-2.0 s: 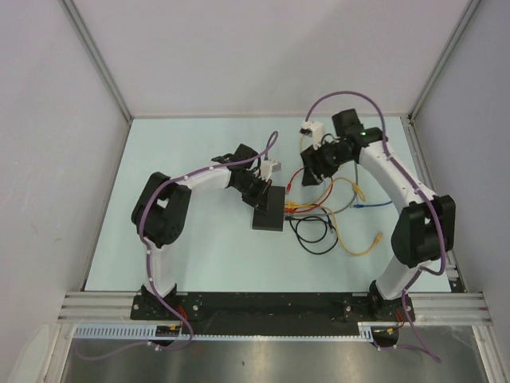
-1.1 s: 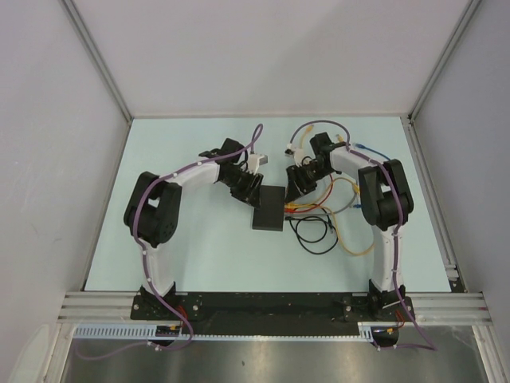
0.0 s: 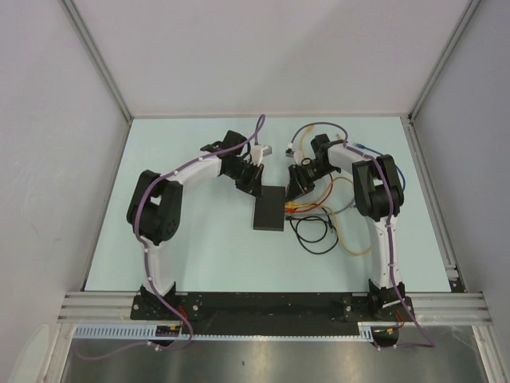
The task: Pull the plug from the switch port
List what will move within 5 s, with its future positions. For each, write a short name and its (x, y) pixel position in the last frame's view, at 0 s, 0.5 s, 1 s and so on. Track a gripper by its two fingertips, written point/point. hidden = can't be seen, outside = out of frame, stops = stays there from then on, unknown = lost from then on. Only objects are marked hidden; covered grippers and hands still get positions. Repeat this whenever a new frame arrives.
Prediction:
robot's left gripper: (263, 198)/(263, 198) (266, 207)/(266, 207) (269, 208)/(269, 208) stops

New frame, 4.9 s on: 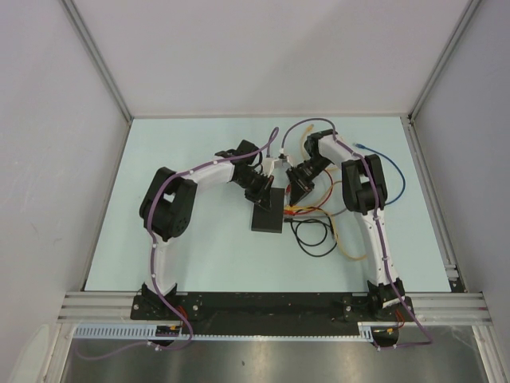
yellow ethernet cable: (337, 234) (342, 233) (350, 228) (350, 228) (358, 223) (381, 207) (410, 174) (394, 163) (368, 167) stops
robot's left gripper: (271, 210)/(271, 210) (271, 210)/(271, 210) (271, 210)/(271, 210) (271, 210)/(271, 210) (271, 211)/(271, 211) (271, 211)/(271, 211) (274, 210)/(274, 210) (274, 210)/(274, 210) (271, 209)/(271, 209) (261, 206)/(261, 206) (264, 209)/(264, 209)
robot's right gripper: (292, 206)/(292, 205) (303, 195)/(303, 195) (318, 176)/(325, 170) (331, 228)/(347, 221) (340, 230)/(343, 229) (389, 221)/(389, 221) (418, 194)/(418, 194) (385, 167)/(385, 167) (353, 161)/(367, 157) (303, 197)/(309, 196) (290, 200)/(294, 200)

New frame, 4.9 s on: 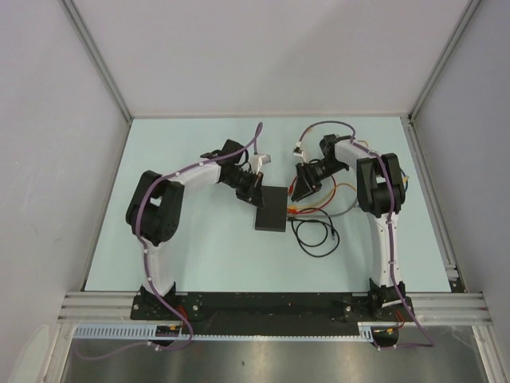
yellow ethernet cable: (330, 198) (330, 198) (330, 198) (330, 198) (330, 198) (330, 198) (331, 199) (335, 195) (342, 185) (355, 164) (360, 152)
robot's left gripper: (264, 207)/(264, 207) (265, 210)/(265, 210) (267, 210)/(267, 210) (267, 209)/(267, 209) (267, 209)/(267, 209) (267, 209)/(267, 209) (268, 210)/(268, 210) (269, 209)/(269, 209) (267, 208)/(267, 208) (269, 196)/(269, 196) (268, 197)/(268, 197)
robot's right gripper: (292, 200)/(296, 200) (286, 205)/(288, 205) (288, 207)/(289, 207) (288, 207)/(290, 207) (288, 207)/(289, 208) (289, 207)/(290, 207) (292, 207)/(293, 208) (294, 197)/(295, 197) (300, 150)/(301, 149) (332, 119)/(333, 118) (354, 99)/(355, 98)

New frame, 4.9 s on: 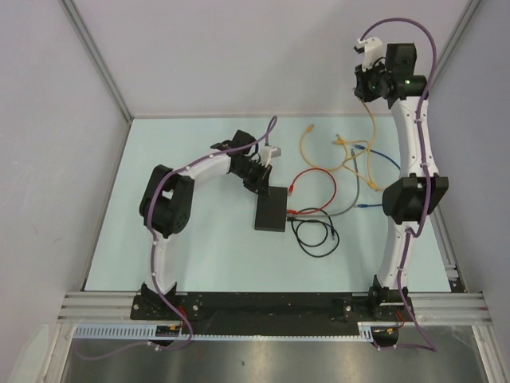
yellow ethernet cable: (362, 151) (352, 157) stops
robot's left gripper: (269, 197)/(269, 197) (260, 194)/(260, 194) (265, 173)/(266, 174) (264, 187)/(264, 187) (264, 196)/(264, 196) stops
robot's right gripper: (356, 94)/(357, 93) (336, 131)/(355, 128) (293, 154)/(307, 146) (288, 201)/(294, 200) (286, 203)/(290, 203) (285, 201)/(288, 201) (284, 206)/(286, 206) (280, 209)/(282, 209) stops

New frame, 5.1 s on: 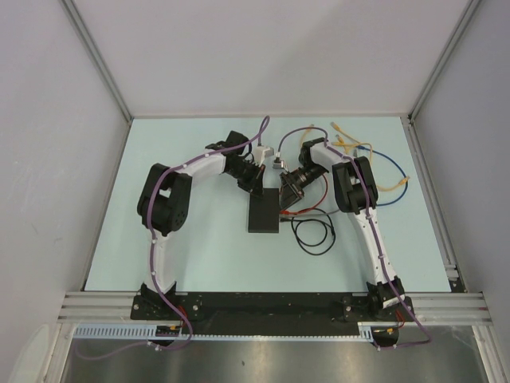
black network switch: (264, 211) (264, 211) (264, 211) (264, 211) (264, 211) (264, 211) (264, 211) (264, 211) (264, 211) (264, 211) (265, 198)
red ethernet cable: (305, 190) (305, 190) (305, 190) (305, 190) (305, 190) (308, 187) (325, 167) (356, 145) (357, 158) stops
robot's left gripper: (264, 197)/(264, 197) (264, 197)/(264, 197) (265, 197)/(265, 197) (265, 197)/(265, 197) (266, 197)/(266, 197) (266, 197)/(266, 197) (266, 197)/(266, 197) (265, 196)/(265, 196) (261, 197)/(261, 197) (260, 228)/(260, 228) (261, 227)/(261, 227)
robot's right gripper: (279, 211)/(280, 211) (280, 211)/(280, 211) (282, 211)/(282, 212) (281, 212)/(282, 212) (282, 213)/(282, 213) (286, 212)/(287, 212) (302, 197)/(302, 196) (325, 147)/(327, 146) (302, 167)/(308, 164) (297, 193)/(303, 192) (301, 185)/(307, 184)

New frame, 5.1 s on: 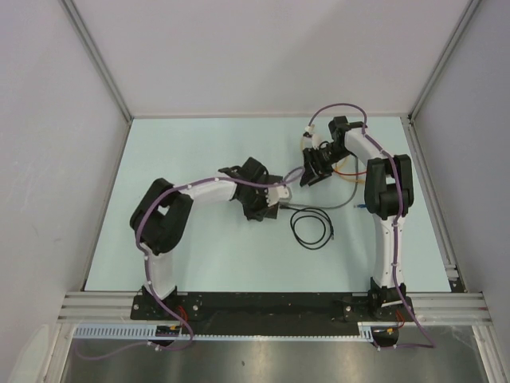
grey ethernet cable: (335, 193) (335, 192) (335, 191) (335, 191) (335, 191) (335, 191) (345, 193) (348, 176) (362, 169) (367, 175) (370, 176)
robot's left gripper: (261, 219)/(261, 219) (258, 200)/(258, 200) (263, 190)/(263, 190) (263, 190)/(263, 190) (264, 189)/(264, 189) (264, 189)/(264, 189) (265, 189)/(265, 189) (266, 188)/(266, 188) (266, 188)/(266, 188) (251, 185)/(251, 185) (243, 193)/(243, 193)
robot's right gripper: (301, 185)/(308, 184) (293, 180)/(299, 179) (285, 190)/(289, 191) (280, 194)/(283, 195) (280, 195)/(282, 196) (280, 197)/(282, 197) (296, 198)/(296, 198) (308, 154)/(309, 153) (339, 131)/(340, 130) (307, 151)/(312, 151) (288, 178)/(289, 178)

